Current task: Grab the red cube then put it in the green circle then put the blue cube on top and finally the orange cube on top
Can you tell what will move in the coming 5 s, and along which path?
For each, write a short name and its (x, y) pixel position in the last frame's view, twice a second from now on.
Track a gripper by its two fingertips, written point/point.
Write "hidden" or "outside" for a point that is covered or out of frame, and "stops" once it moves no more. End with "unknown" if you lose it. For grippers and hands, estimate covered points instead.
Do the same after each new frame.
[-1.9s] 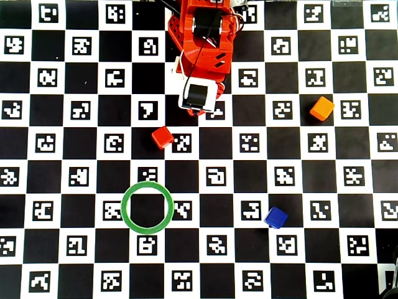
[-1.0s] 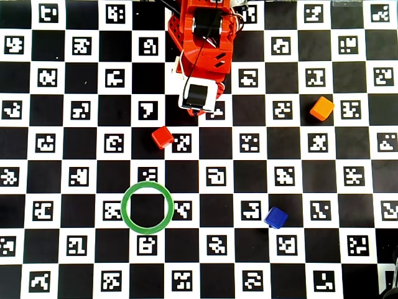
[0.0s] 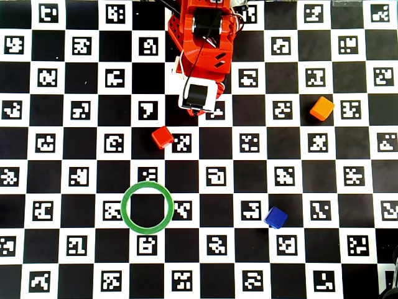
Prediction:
red robot gripper: (198, 114)/(193, 114) (199, 114)/(193, 114) (199, 114)/(193, 114) (203, 109)/(197, 108) (212, 105)/(207, 101) (202, 118)/(203, 105) (179, 141)/(190, 114) (157, 150)/(177, 121) (145, 150)/(169, 125) (142, 152)/(168, 129) (142, 154)/(169, 131)

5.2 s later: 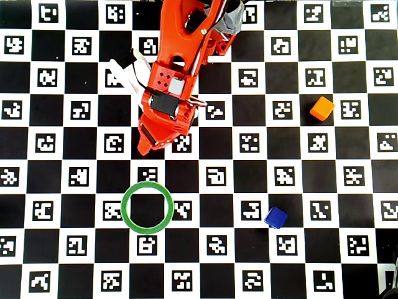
red robot gripper: (142, 154)/(169, 131) (153, 145)/(167, 132) (153, 142)/(167, 129) (148, 149)/(161, 134) (145, 166)/(154, 150) (149, 188)/(152, 169) (159, 208)/(159, 189) (158, 211)/(157, 192) (152, 217)/(151, 199) stops

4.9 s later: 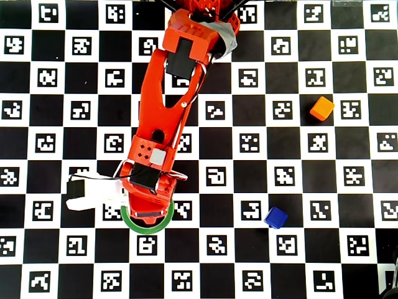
red robot gripper: (151, 217)/(150, 199) (151, 217)/(150, 199) (151, 218)/(150, 198) (148, 222)/(149, 196) (146, 225)/(148, 193) (151, 230)/(155, 191) (166, 233)/(173, 190) (213, 232)/(221, 189) (252, 234)/(260, 192) (257, 239)/(271, 201) (271, 237)/(283, 201)

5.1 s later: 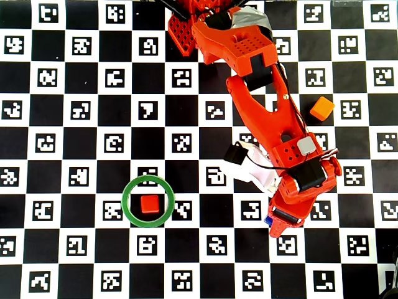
red robot gripper: (274, 236)/(285, 201) (271, 239)/(284, 204) (269, 239)/(282, 206) (267, 240)/(280, 208) (266, 238)/(278, 210) (266, 228)/(274, 211) (256, 224)/(262, 206) (235, 221)/(239, 203) (198, 216)/(200, 197) (161, 212)/(161, 192) (155, 213)/(154, 194)

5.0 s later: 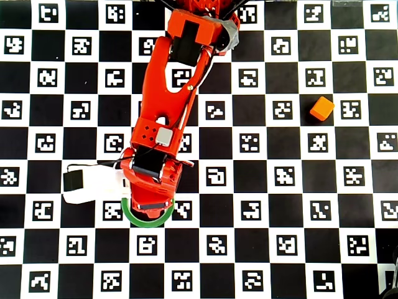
red robot gripper: (155, 213)/(154, 194) (154, 215)/(152, 196) (153, 213)/(152, 194) (152, 221)/(152, 193) (152, 221)/(154, 189) (164, 201)/(172, 170) (186, 175)/(196, 140) (220, 154)/(229, 121) (257, 138)/(265, 108) (289, 129)/(293, 96) (308, 127)/(310, 91)

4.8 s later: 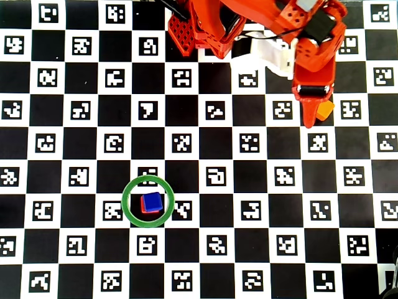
red robot gripper: (308, 127)/(307, 92) (308, 126)/(314, 90) (310, 124)/(322, 88) (321, 121)/(331, 87) (315, 128)/(327, 95) (307, 130)/(324, 98) (311, 129)/(325, 99) (312, 126)/(324, 101) (312, 124)/(323, 102) (311, 122)/(320, 104) (303, 124)/(310, 106)

